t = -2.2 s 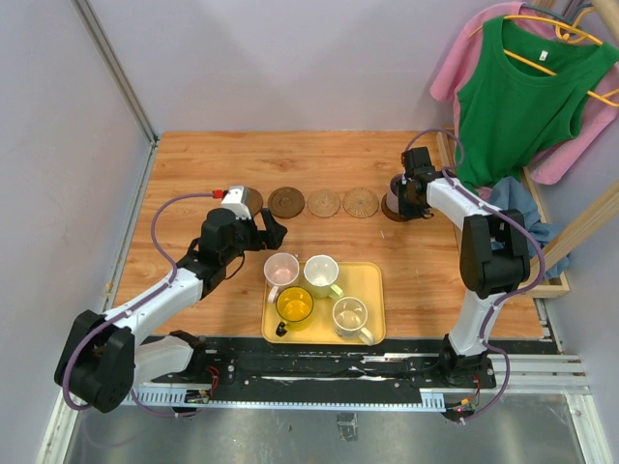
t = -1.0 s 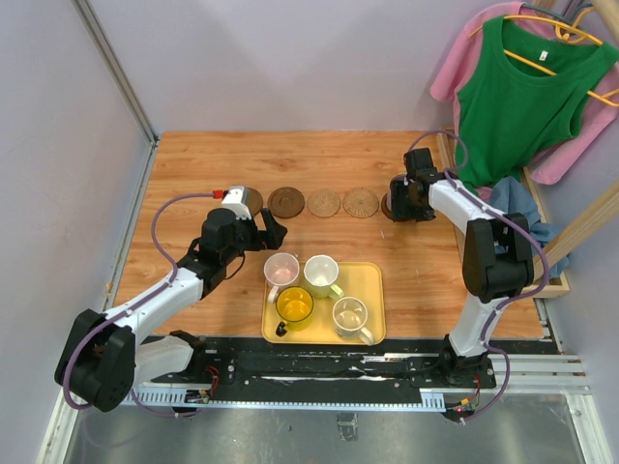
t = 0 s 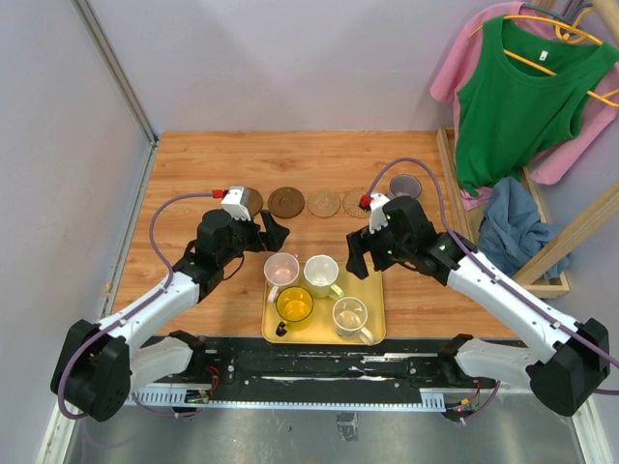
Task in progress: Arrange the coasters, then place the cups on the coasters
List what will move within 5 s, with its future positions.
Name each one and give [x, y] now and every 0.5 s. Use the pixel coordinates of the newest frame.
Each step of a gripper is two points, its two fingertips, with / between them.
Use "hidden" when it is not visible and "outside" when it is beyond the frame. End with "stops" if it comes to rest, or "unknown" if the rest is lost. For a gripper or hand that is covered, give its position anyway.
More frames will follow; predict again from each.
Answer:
light green mug: [322, 276] [322, 276] [322, 276] [322, 276] [318, 273] [317, 271] [337, 242] [354, 207] [361, 192] stops
robot's right gripper: [347, 267]/[372, 252] [331, 293]/[354, 271] [323, 300]/[345, 278] [323, 302]/[340, 284] [327, 297]/[336, 288] [330, 293]/[333, 289] [345, 277]/[349, 273] [355, 236]/[361, 234] [360, 212]/[365, 211] stops

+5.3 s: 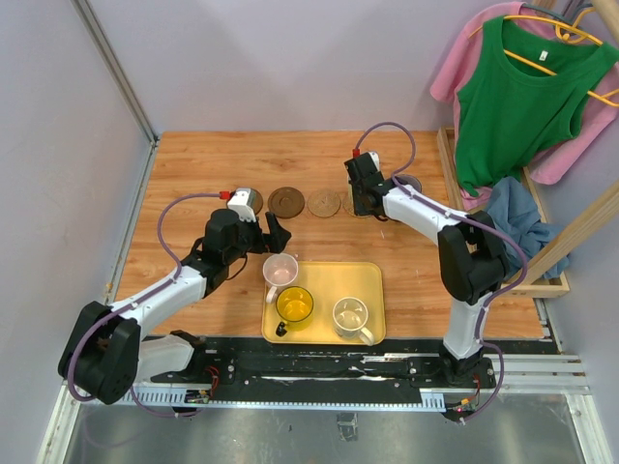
robot's right gripper: [362, 209]/[367, 209] [361, 210]/[366, 210] [360, 211]/[365, 210] [360, 211]/[365, 210] [354, 211]/[371, 210] [355, 213]/[372, 212] [358, 212]/[372, 211] [360, 212]/[374, 211] [357, 216]/[381, 214] [365, 234]/[399, 229] [359, 293]/[391, 278]

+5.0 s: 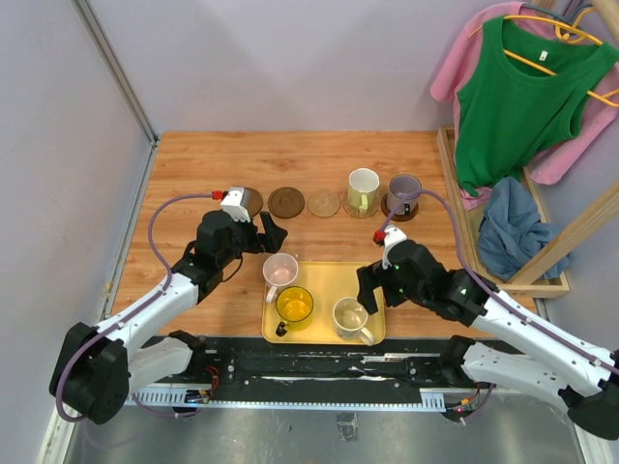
robot's left gripper: [258, 228]/[286, 231] [258, 230]/[286, 232] [256, 238]/[284, 239] [252, 241]/[280, 242] [248, 248]/[276, 249] [256, 262]/[286, 265] [257, 279]/[288, 283] [258, 264]/[289, 266] [253, 251]/[285, 251] [242, 243]/[274, 242] [243, 245]/[275, 244]
robot's right gripper: [359, 298]/[390, 282] [359, 331]/[387, 309] [354, 342]/[381, 321] [358, 336]/[368, 328] [364, 322]/[367, 320] [373, 310]/[377, 308] [373, 306]/[377, 304] [354, 266]/[358, 264] [326, 225]/[331, 224] [322, 215]/[326, 214] [327, 212]/[331, 211]

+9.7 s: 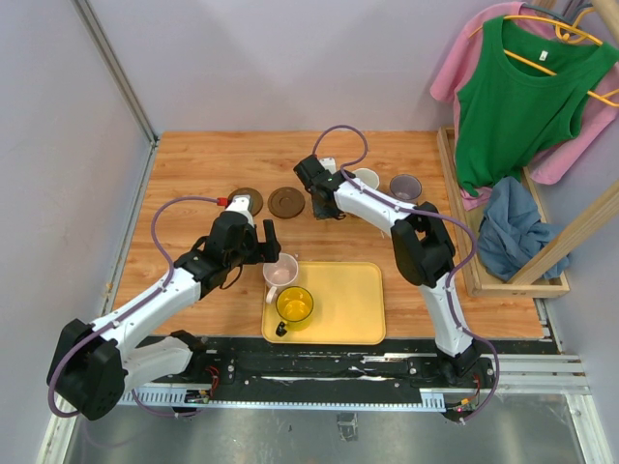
robot's left gripper: [248, 246]/[279, 246] [248, 246]/[279, 246] [248, 246]/[279, 246] [248, 247]/[279, 246] [249, 244]/[280, 245] [260, 253]/[289, 257] [262, 270]/[292, 273] [255, 285]/[286, 286] [255, 286]/[286, 286] [250, 282]/[280, 280] [245, 289]/[275, 286]
robot's right gripper: [326, 217]/[330, 216] [317, 217]/[337, 215] [315, 219]/[332, 217] [311, 219]/[328, 217] [313, 217]/[335, 214] [325, 219]/[358, 211] [340, 224]/[374, 217] [340, 226]/[374, 220] [337, 229]/[370, 222] [335, 231]/[367, 224] [333, 233]/[364, 226]

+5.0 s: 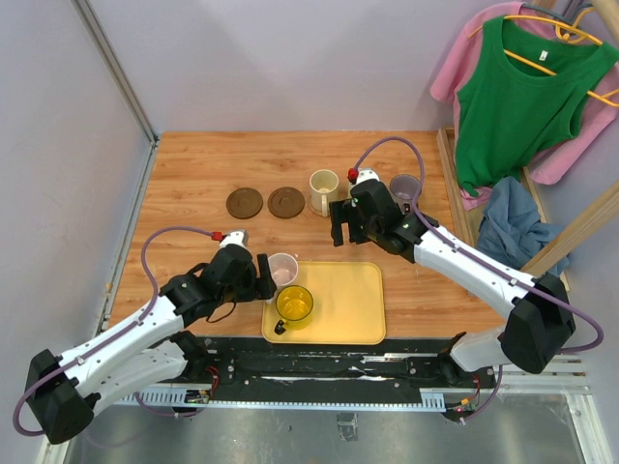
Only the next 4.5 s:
pink mug: [280, 275] [280, 275] [280, 275] [280, 275] [281, 271] [281, 266] [279, 235] [277, 199] [279, 191] [283, 190]
robot's left gripper: [245, 288]/[275, 285] [253, 292]/[278, 291] [263, 296]/[282, 298] [267, 295]/[281, 297] [276, 293]/[280, 294] [275, 283]/[279, 285] [284, 242]/[289, 244] [271, 214]/[276, 214] [275, 206]/[279, 207] [281, 205]/[285, 206]
robot's right gripper: [333, 233]/[364, 226] [332, 234]/[363, 228] [331, 236]/[362, 230] [332, 238]/[362, 232] [331, 238]/[361, 232] [333, 241]/[363, 235] [346, 236]/[377, 231] [379, 214]/[414, 214] [399, 207]/[434, 211] [395, 209]/[428, 213]

